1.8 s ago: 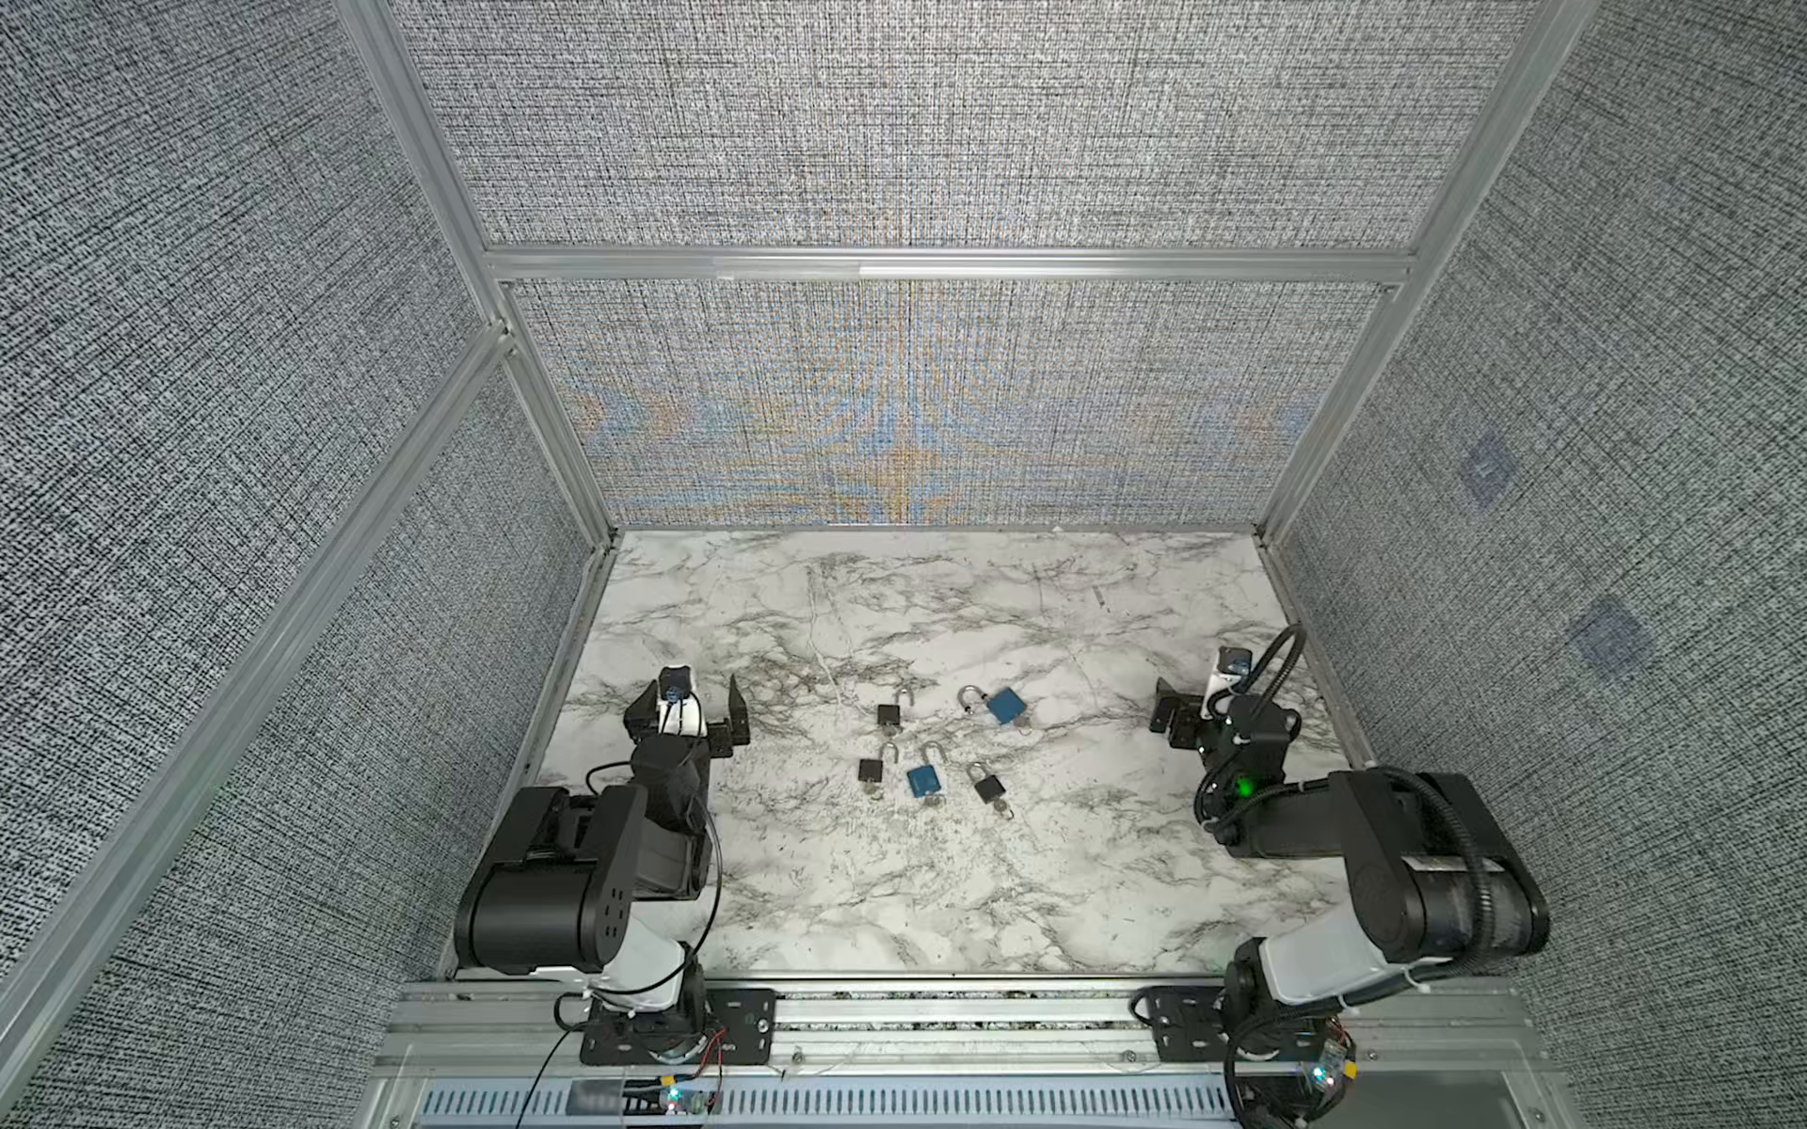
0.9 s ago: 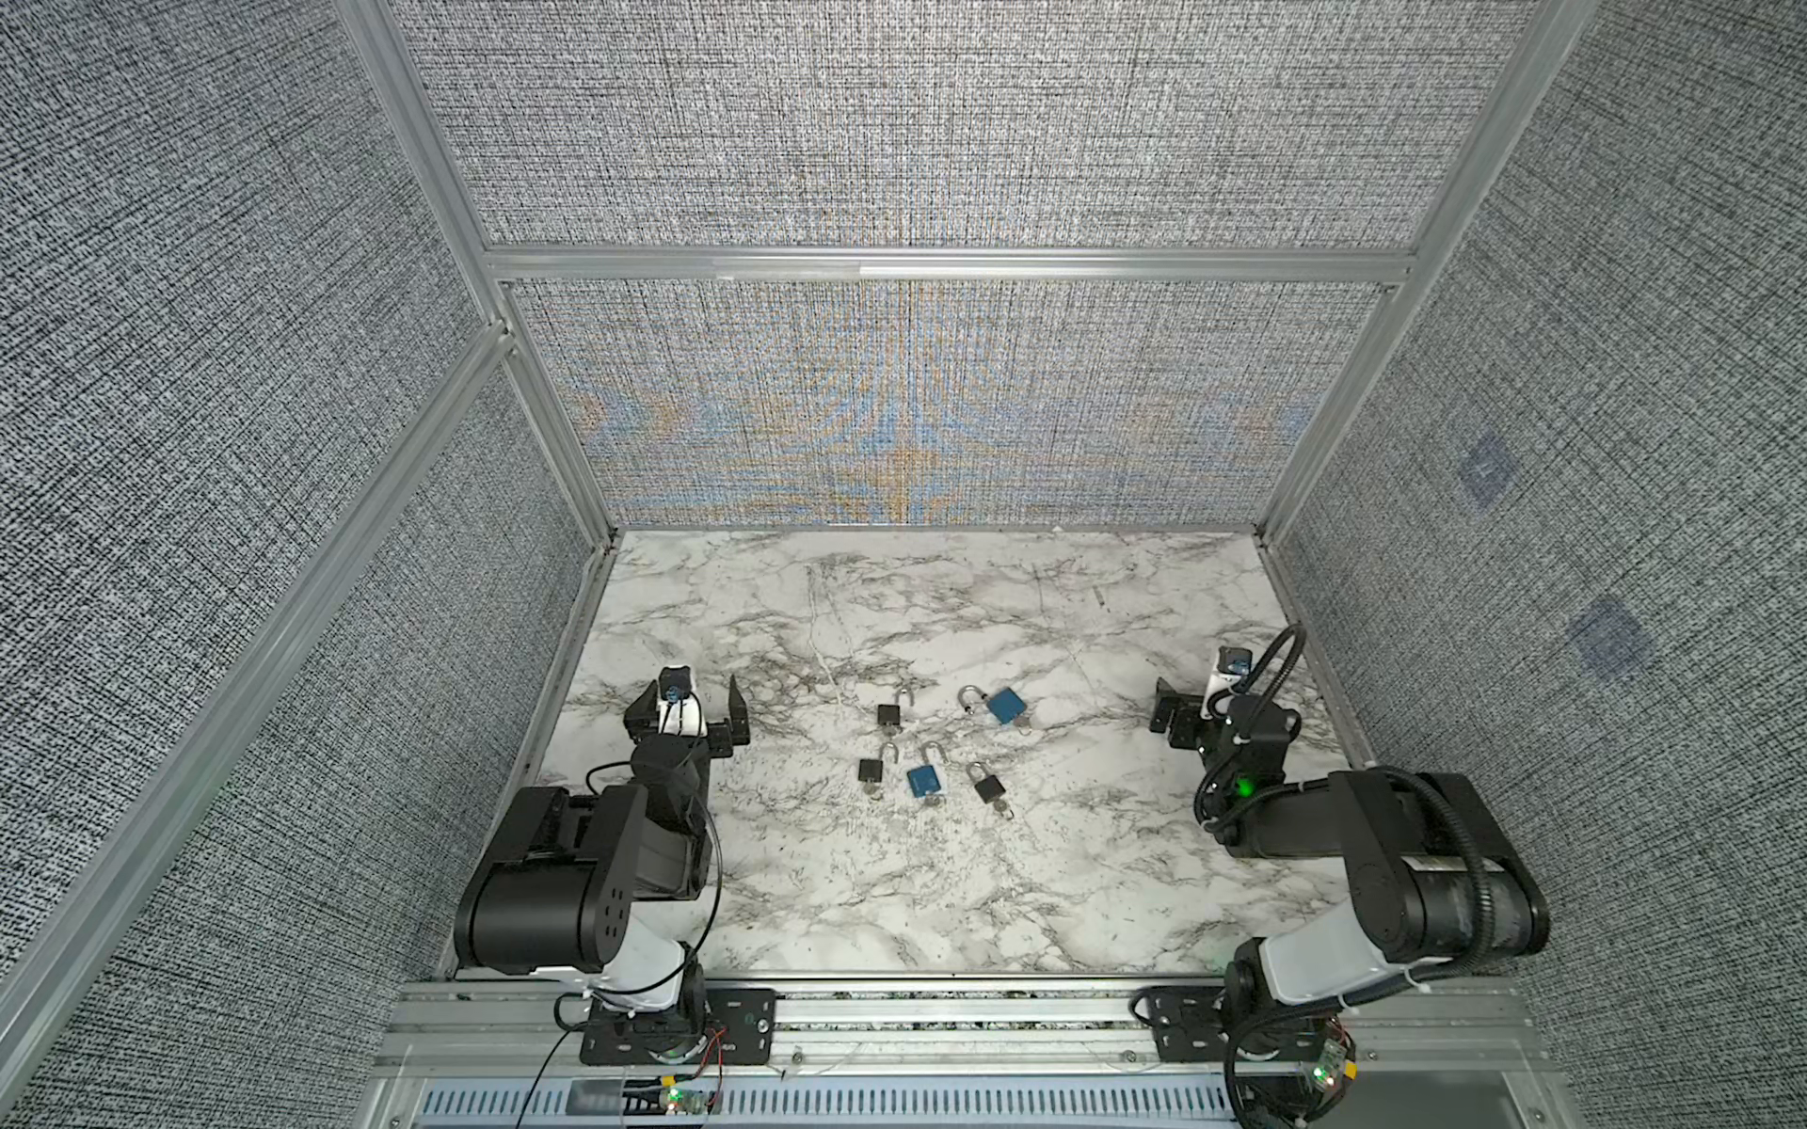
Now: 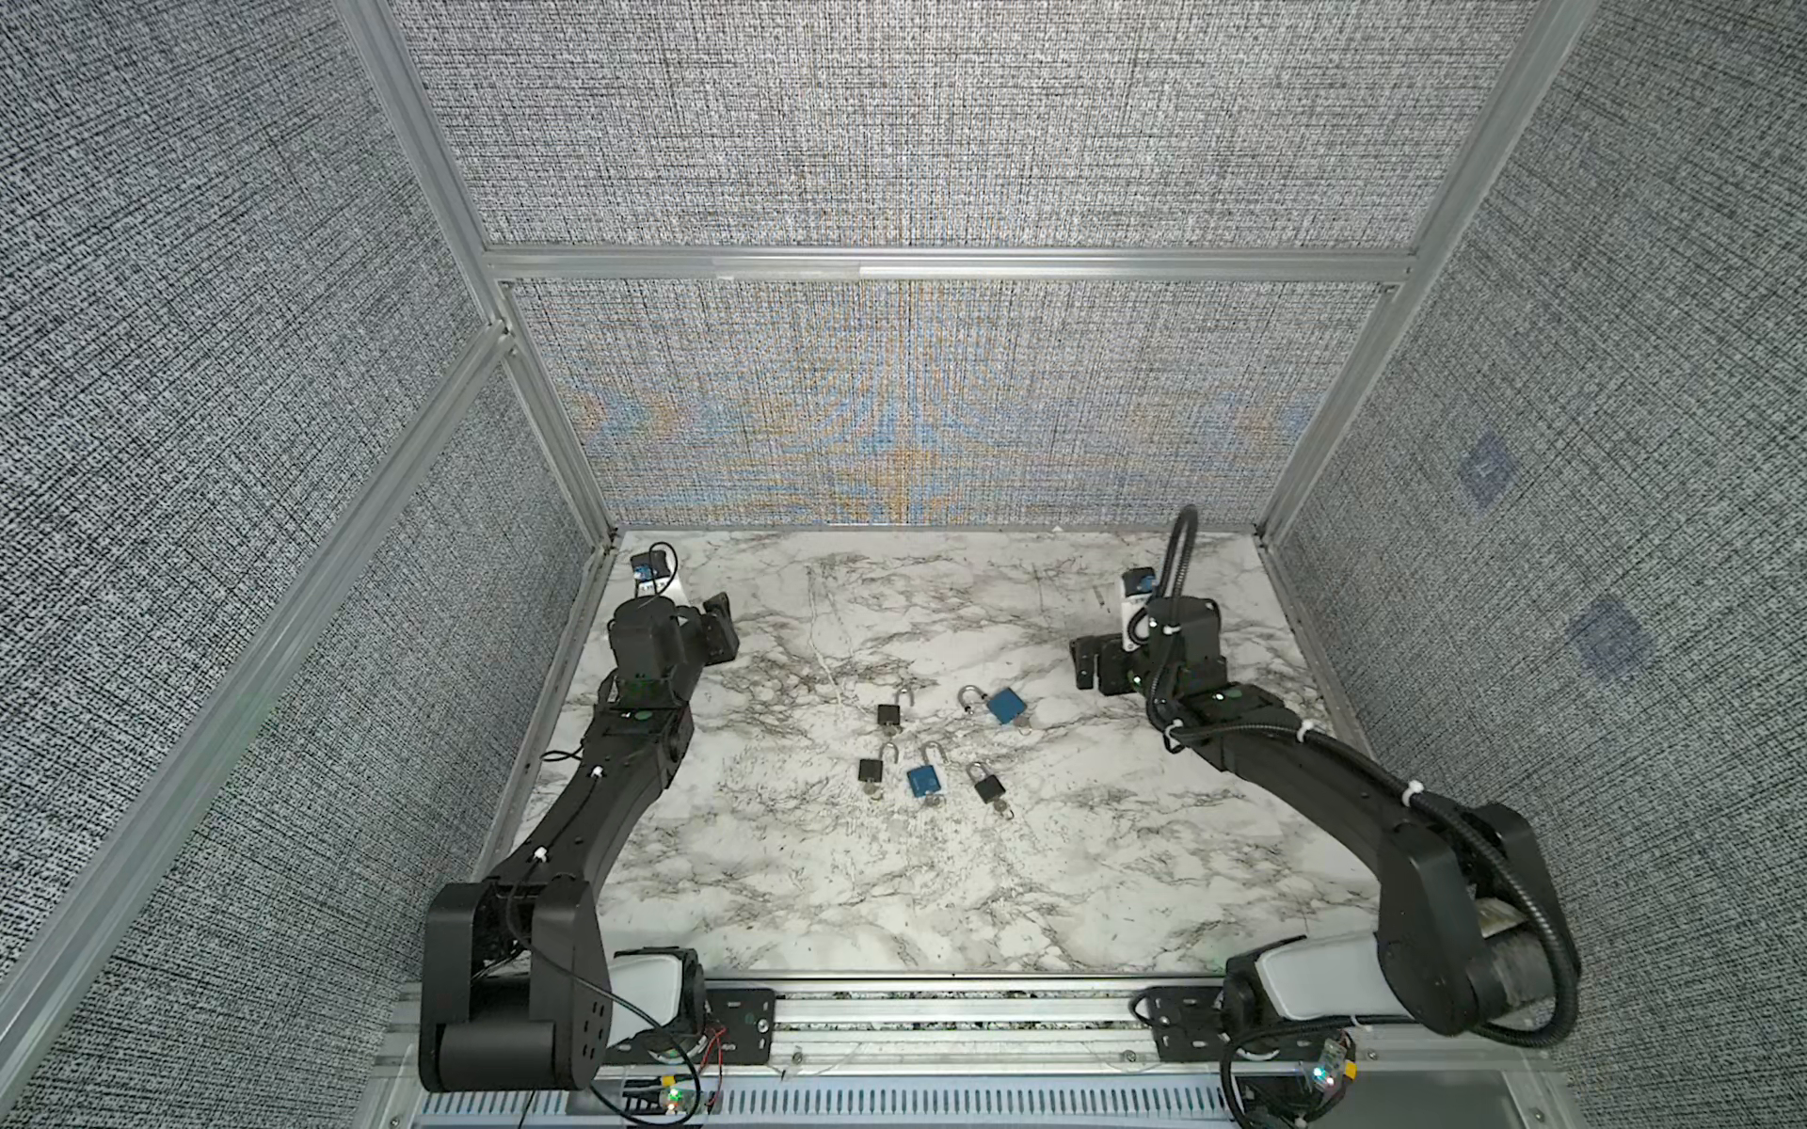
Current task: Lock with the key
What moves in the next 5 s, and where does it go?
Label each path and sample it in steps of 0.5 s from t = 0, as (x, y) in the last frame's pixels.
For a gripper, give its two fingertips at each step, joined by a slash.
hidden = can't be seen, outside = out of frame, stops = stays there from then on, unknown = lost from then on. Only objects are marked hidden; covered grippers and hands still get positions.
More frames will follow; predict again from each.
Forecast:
large blue padlock: (997, 703) (997, 703) (997, 703) (997, 703) (997, 703) (960, 686) (943, 676) stops
small silver key: (1028, 723) (1028, 723) hidden hidden hidden (988, 700) hidden hidden hidden hidden hidden
robot's left gripper: (688, 606)/(724, 597) (718, 652)/(749, 642) (723, 665)/(753, 654) (728, 669)/(758, 658) stops
robot's right gripper: (1074, 644)/(1138, 637) (1013, 682)/(1061, 668) (995, 701)/(1036, 686) (993, 708)/(1029, 694) (992, 710)/(1022, 697) (998, 671)/(1002, 670) (988, 685)/(1015, 674) (943, 643)/(974, 630) (923, 651)/(954, 638) (923, 676)/(954, 662) (920, 693)/(953, 677)

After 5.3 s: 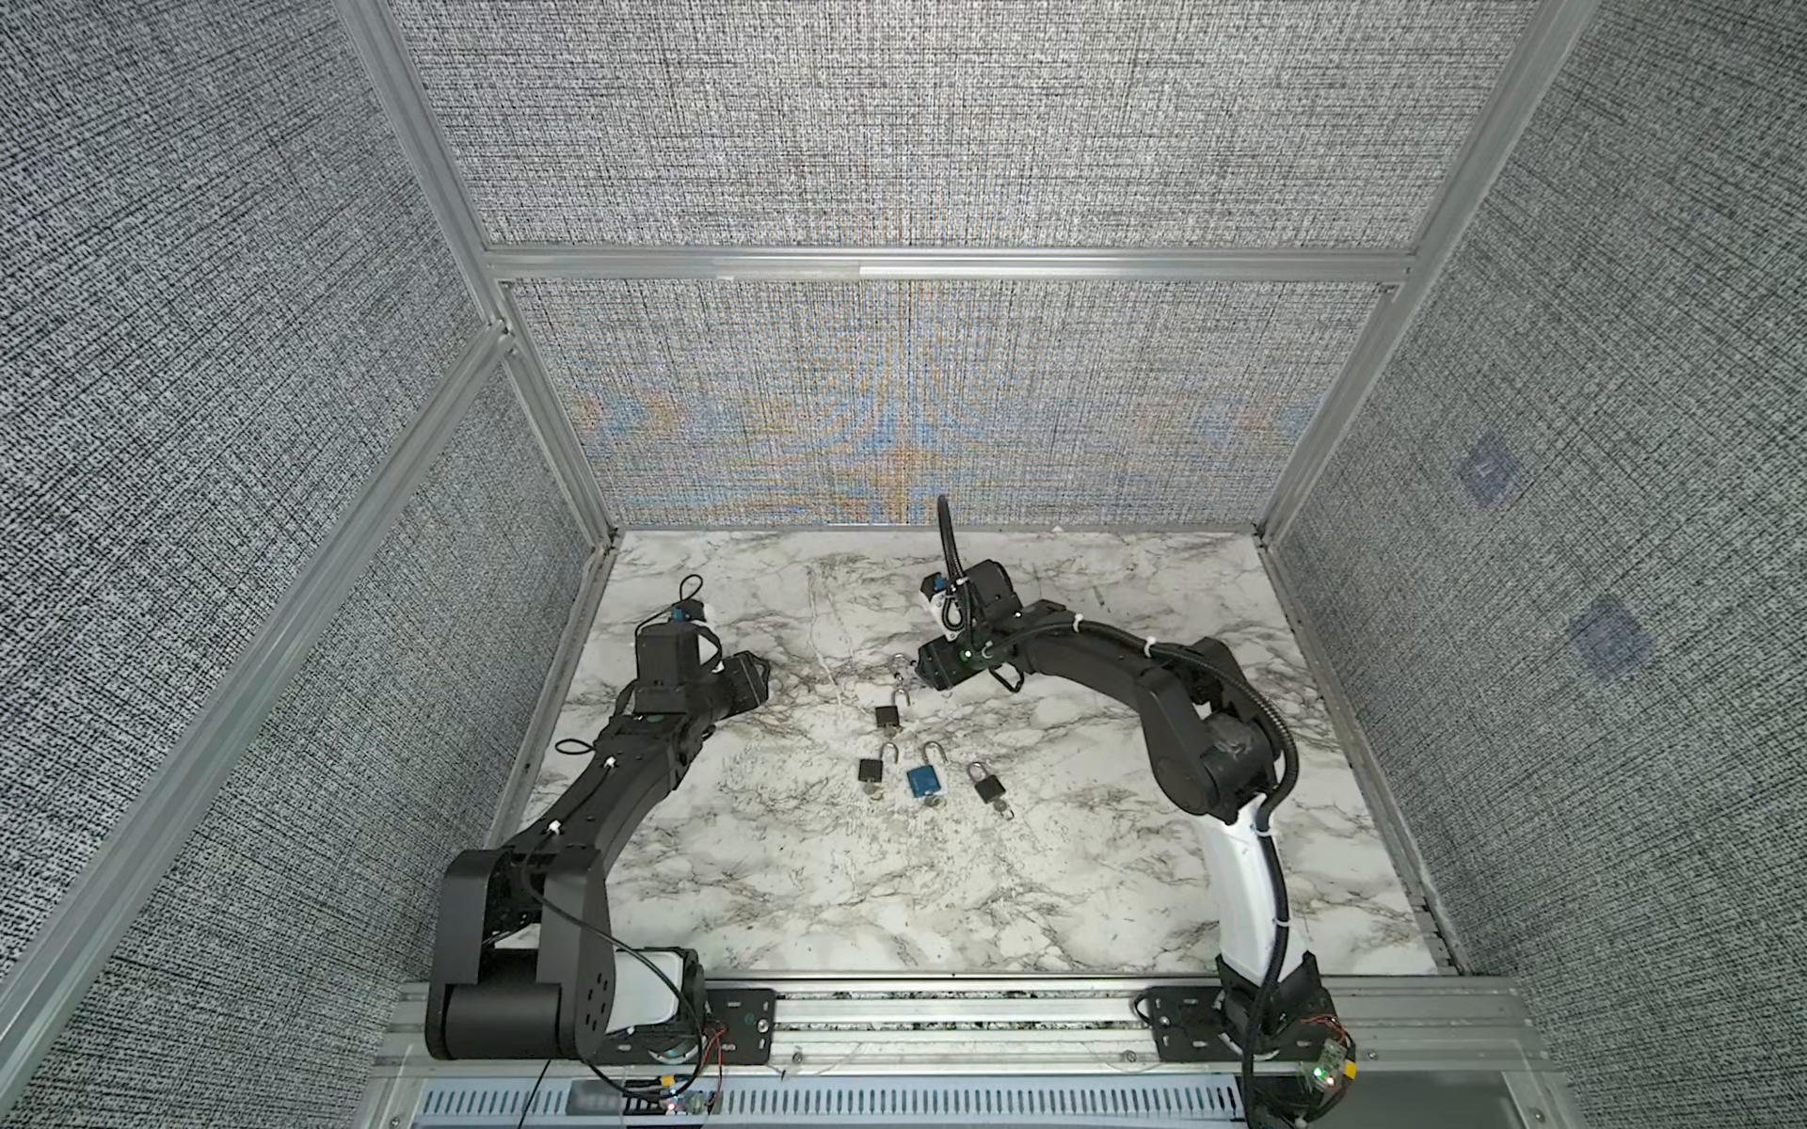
large blue padlock: (929, 677) (930, 677) (930, 677) (937, 680) (949, 684) (960, 687) (967, 689) (960, 695) stops
robot's left gripper: (740, 675)/(768, 665) (740, 675)/(768, 665) (740, 674)/(768, 665) (741, 674)/(768, 665) (755, 678)/(780, 670) (788, 685)/(811, 679) (837, 686)/(857, 682) (896, 687)/(914, 683) (922, 693)/(939, 688) (930, 690)/(946, 684) (935, 687)/(949, 681)
robot's right gripper: (920, 669)/(954, 652) (925, 675)/(955, 658) (926, 676)/(952, 659) (927, 674)/(947, 660) (943, 685)/(963, 672) (952, 691)/(973, 678) (960, 692)/(981, 680) (956, 702)/(977, 689) stops

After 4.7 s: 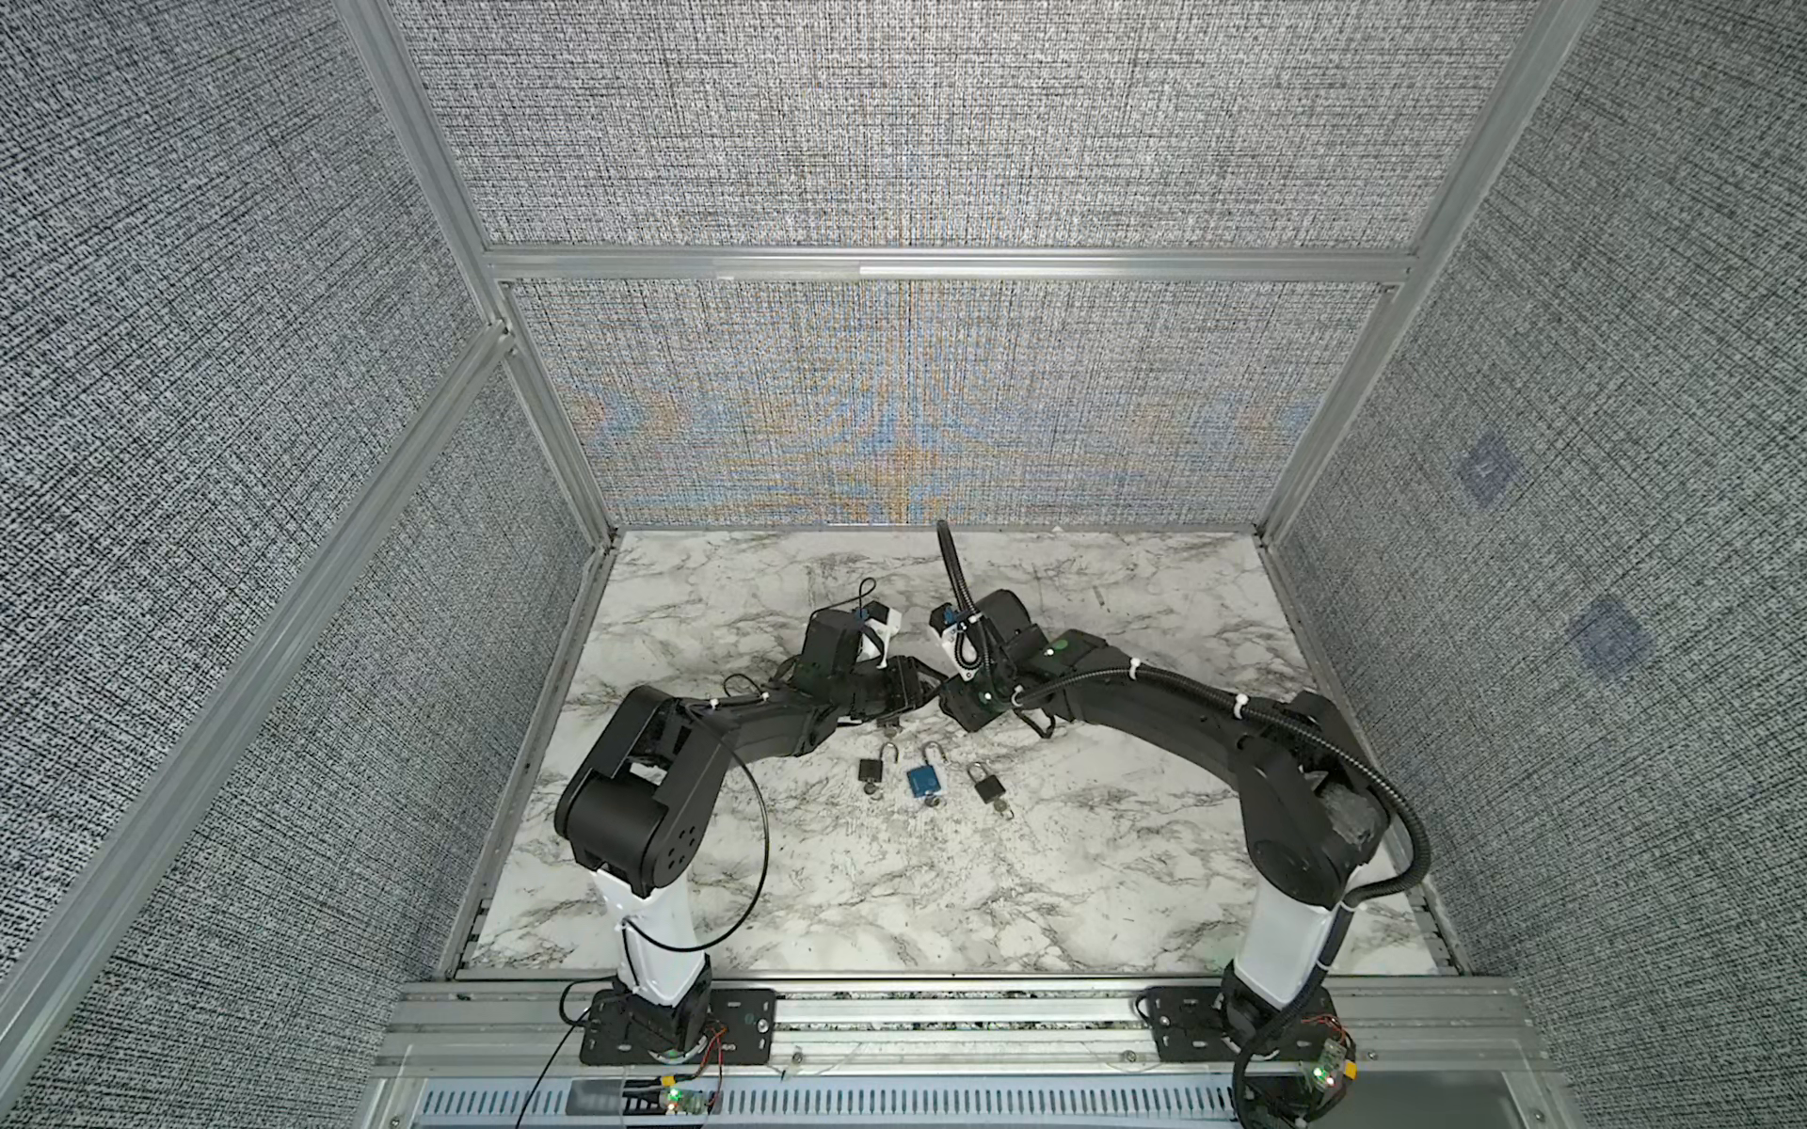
large blue padlock: (954, 697) (952, 697) (952, 701) (952, 689) (955, 680) (957, 680) (957, 681) (957, 683) (971, 702) (983, 720) (985, 731)
robot's left gripper: (933, 688)/(949, 682) (939, 684)/(946, 681) (941, 688)/(944, 687) (944, 660)/(946, 659) (960, 657)/(962, 656) (960, 657)/(963, 655) (960, 653)/(962, 652) (959, 650)/(961, 648) (924, 639)/(941, 631) (933, 655)/(949, 658) (954, 683)/(961, 688)
robot's right gripper: (945, 705)/(966, 690) (940, 704)/(961, 689) (934, 714)/(973, 691) (958, 710)/(996, 693) (948, 697)/(980, 680) (948, 689)/(973, 676) (948, 688)/(967, 678) (952, 685)/(957, 683) (979, 693)/(985, 690) (978, 733)/(982, 729) (980, 742)/(983, 739)

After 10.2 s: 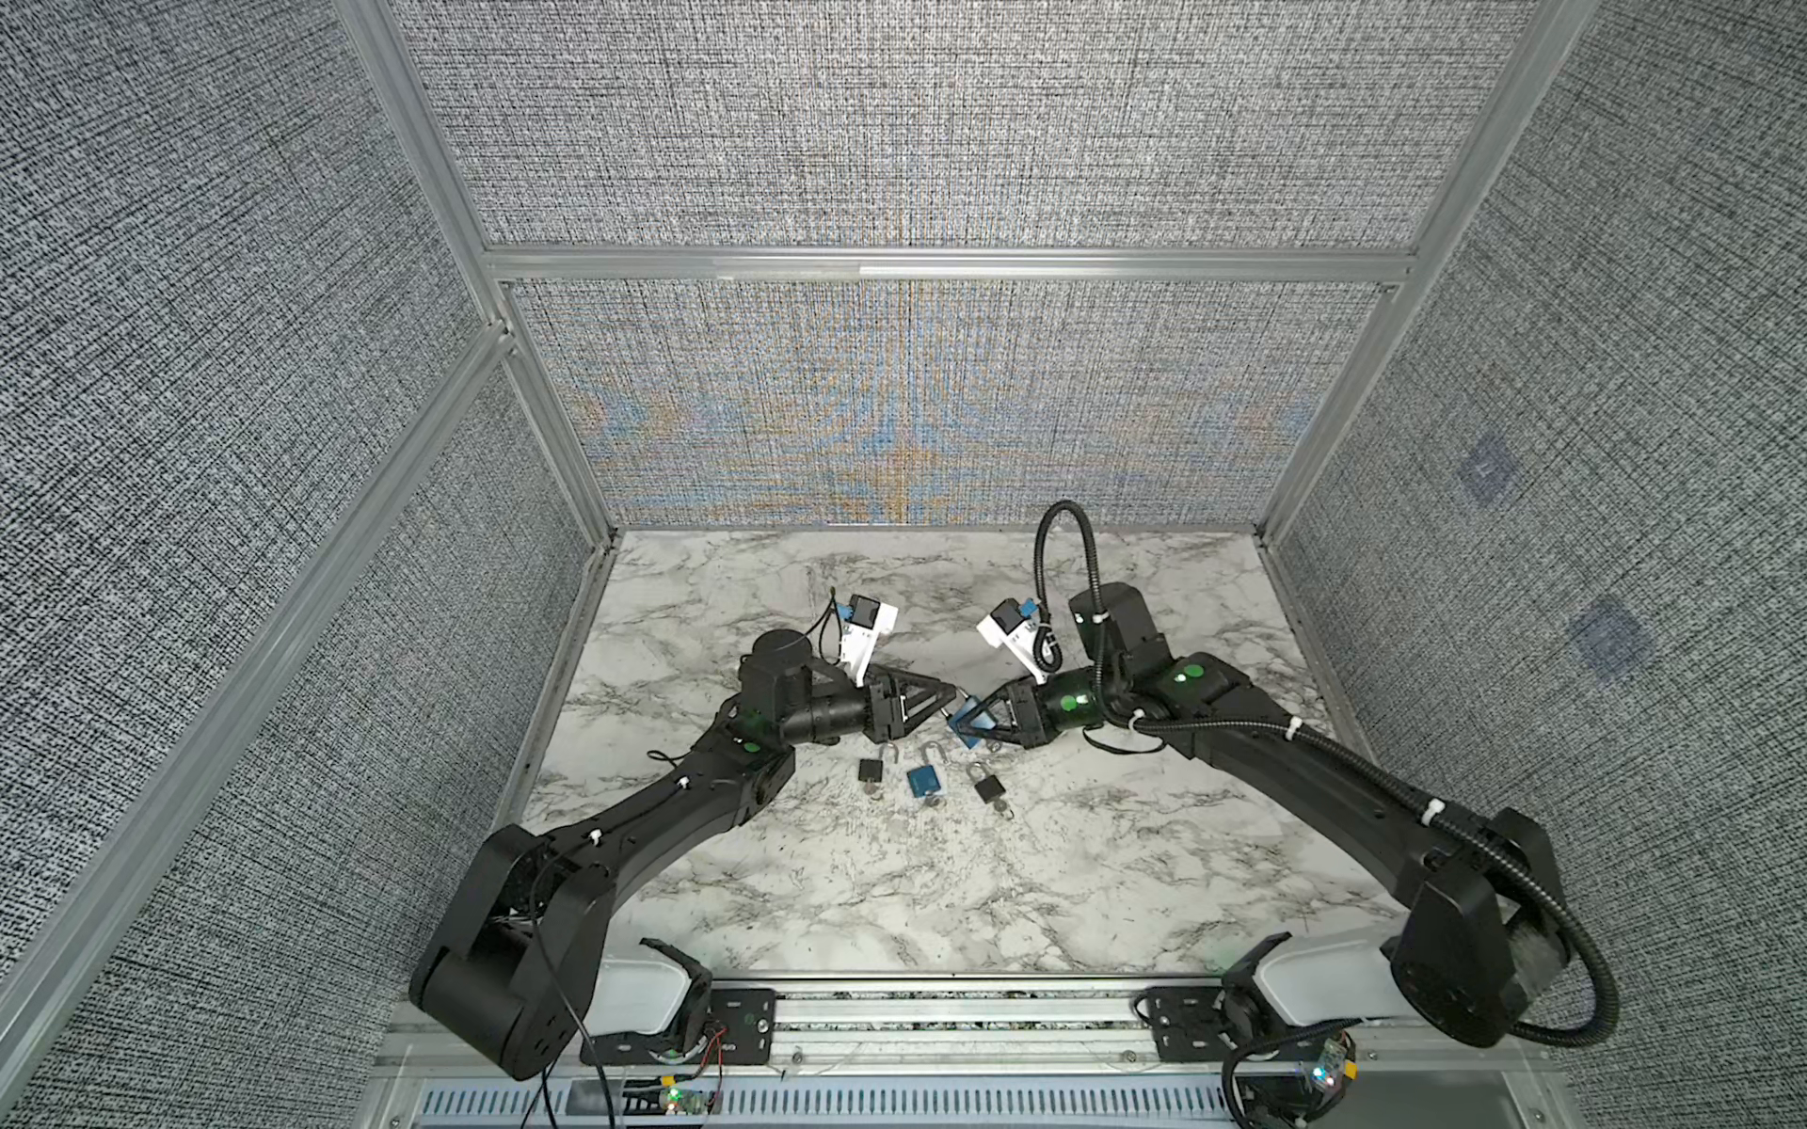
large blue padlock: (966, 723) (966, 723) (963, 720) (960, 701) (960, 691) (960, 683) (958, 677) (957, 675) (953, 668) (940, 646) (999, 666)
small silver key: (988, 748) (988, 748) (985, 745) (985, 719) (984, 709) (983, 703) (981, 698) (980, 697) (986, 698) (997, 700) (1115, 675)
robot's left gripper: (940, 685)/(954, 691) (953, 698)/(960, 703) (958, 701)/(958, 701) (948, 687)/(950, 688) (947, 663)/(949, 663) (948, 662)/(950, 662) (944, 656)/(946, 656) (941, 657)/(943, 657) (939, 649)/(941, 648) (923, 629)/(925, 629) (994, 646)/(996, 646)
robot's right gripper: (961, 724)/(964, 723) (960, 726)/(963, 724) (957, 726)/(960, 725) (977, 713)/(994, 708) (981, 709)/(993, 704) (975, 693)/(981, 691) (976, 702)/(980, 701) (978, 699)/(979, 699) (986, 702)/(986, 702) (1003, 713)/(1003, 713) (1116, 679)/(1117, 679)

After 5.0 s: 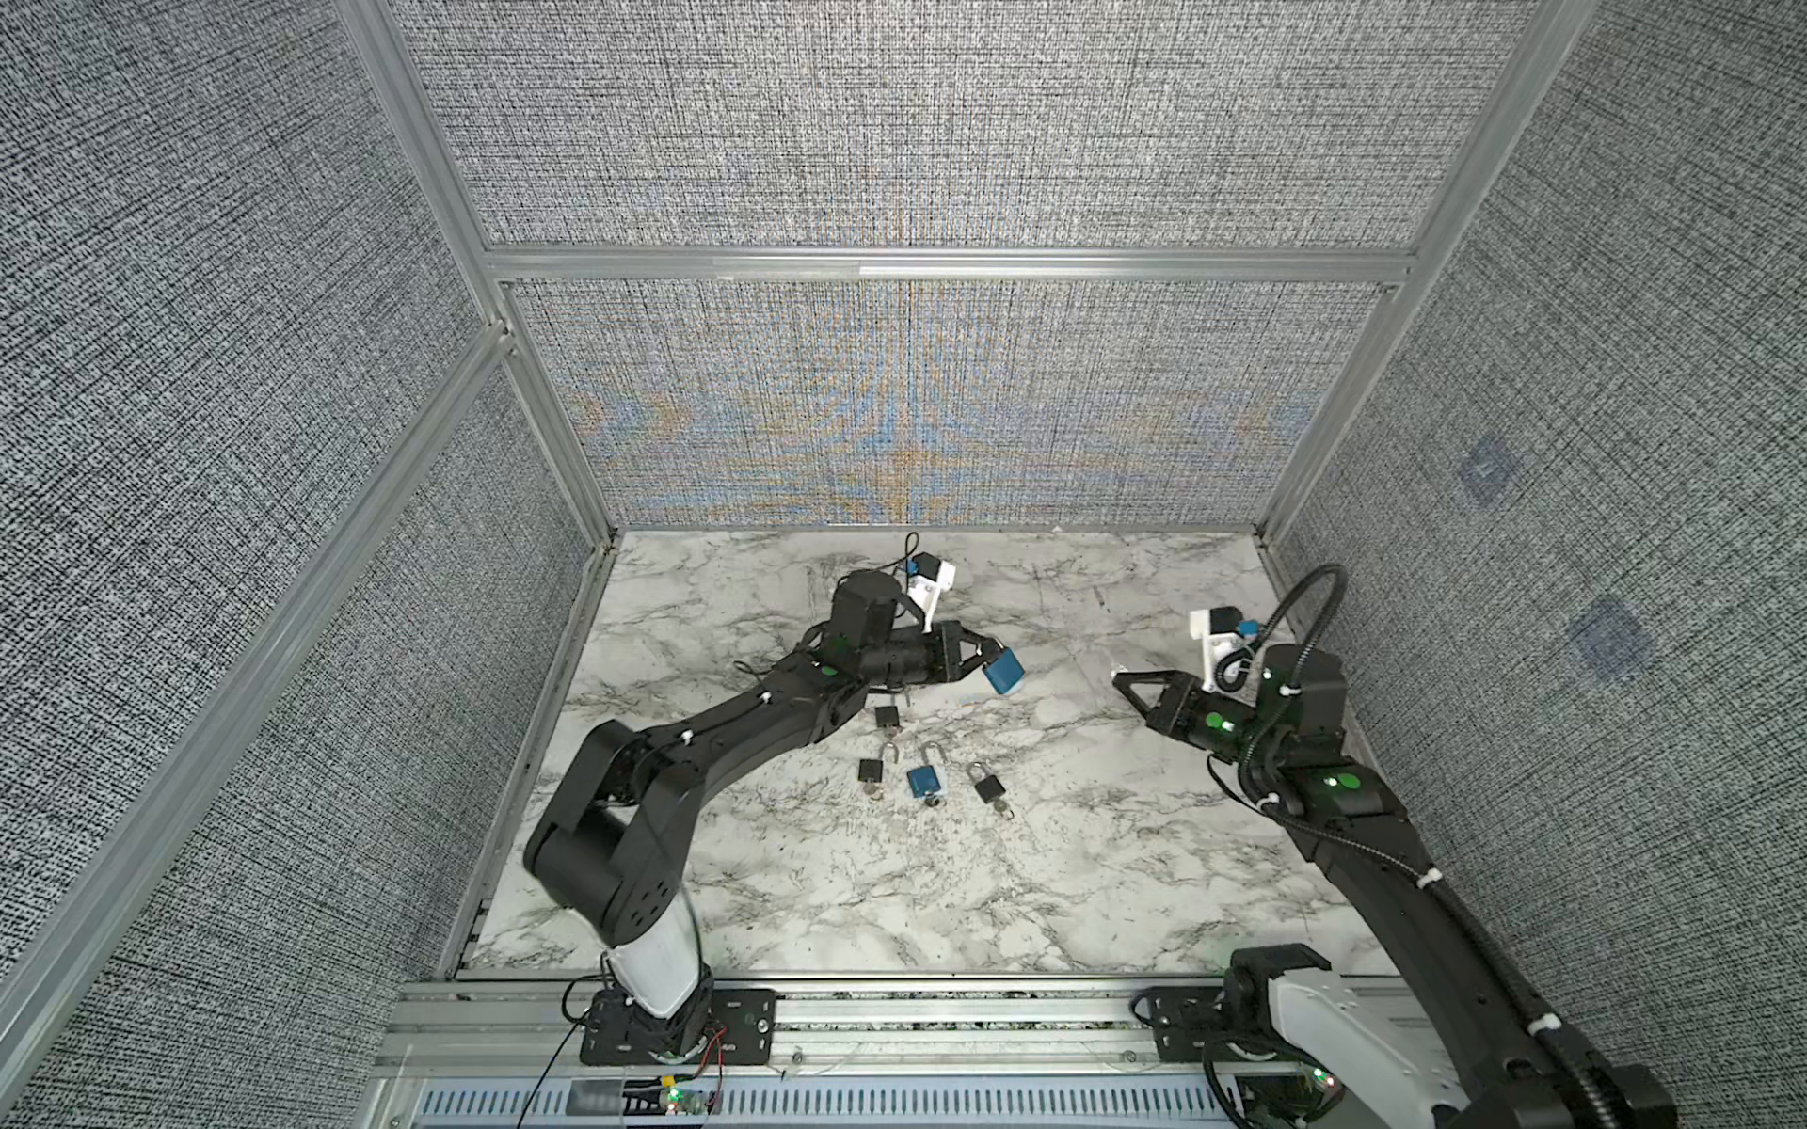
large blue padlock: (999, 666) (1062, 666) (1064, 676) (1067, 687) (1070, 697) (1070, 697) (1070, 697) (1070, 697) (1070, 697) hidden hidden
small silver key: (1115, 675) (1180, 680) (1174, 681) (1167, 682) (1160, 683) (1120, 683) (1102, 685) (1093, 689) (1095, 689) hidden hidden
robot's left gripper: (994, 646)/(996, 646) (1061, 647)/(1063, 646) (1080, 670)/(1082, 669) (1073, 679)/(1083, 677) (1049, 653)/(1066, 649) (997, 629)/(1014, 626) (961, 634)/(978, 632) (961, 635)/(978, 634) (933, 633)/(951, 631) (858, 666)/(883, 661) (820, 714)/(848, 707)
robot's right gripper: (1116, 679)/(1117, 679) (1182, 684)/(1182, 684) (1175, 686)/(1175, 686) (1171, 686)/(1171, 686) (1164, 683)/(1164, 684) (1121, 682)/(1121, 683) (1098, 687)/(1099, 688) (1090, 686)/(1095, 689) (1081, 678)/(1090, 683) (1011, 734)/(1043, 730) (982, 754)/(1014, 748)

